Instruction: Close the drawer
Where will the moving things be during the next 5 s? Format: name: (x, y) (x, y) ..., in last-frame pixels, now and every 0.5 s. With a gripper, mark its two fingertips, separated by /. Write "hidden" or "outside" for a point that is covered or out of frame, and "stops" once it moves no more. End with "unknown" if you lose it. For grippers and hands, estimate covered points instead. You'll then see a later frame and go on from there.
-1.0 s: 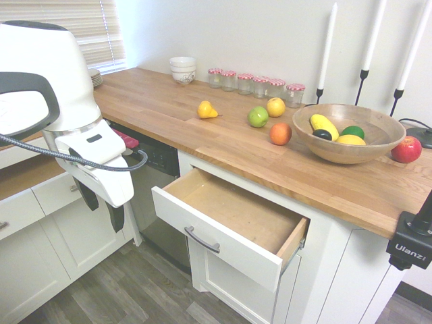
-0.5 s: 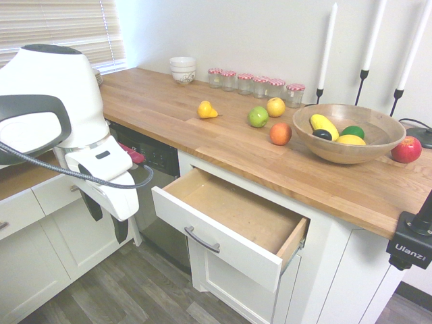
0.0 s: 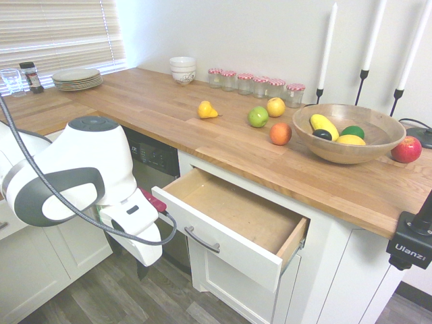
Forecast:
white drawer with metal handle: (229, 224) (229, 224) (229, 224) (229, 224) (229, 224) (229, 224) (229, 224) (229, 224) (234, 222) (238, 219) (241, 217)
gripper: (143, 272)/(122, 252) (162, 286)/(140, 268) (175, 284)/(154, 267) (180, 284)/(159, 267) (179, 280)/(164, 268) (176, 275)/(169, 270) (178, 271)/(178, 271) (191, 260)/(191, 260) (200, 246)/(200, 246) (210, 236)/(210, 236) (215, 233)/(215, 233)

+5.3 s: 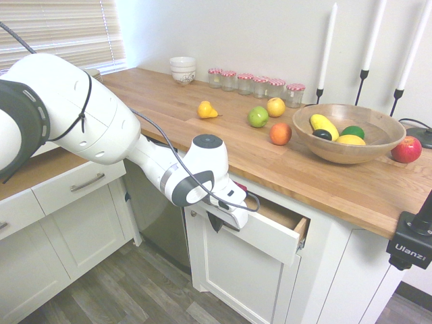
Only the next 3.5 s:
gripper: (218, 229)/(218, 229) (224, 224)/(224, 224) (228, 222)/(228, 222) (228, 222)/(228, 222) (227, 223)/(227, 223) (226, 223)/(226, 223) (206, 228)/(206, 228) (177, 248)/(172, 244)

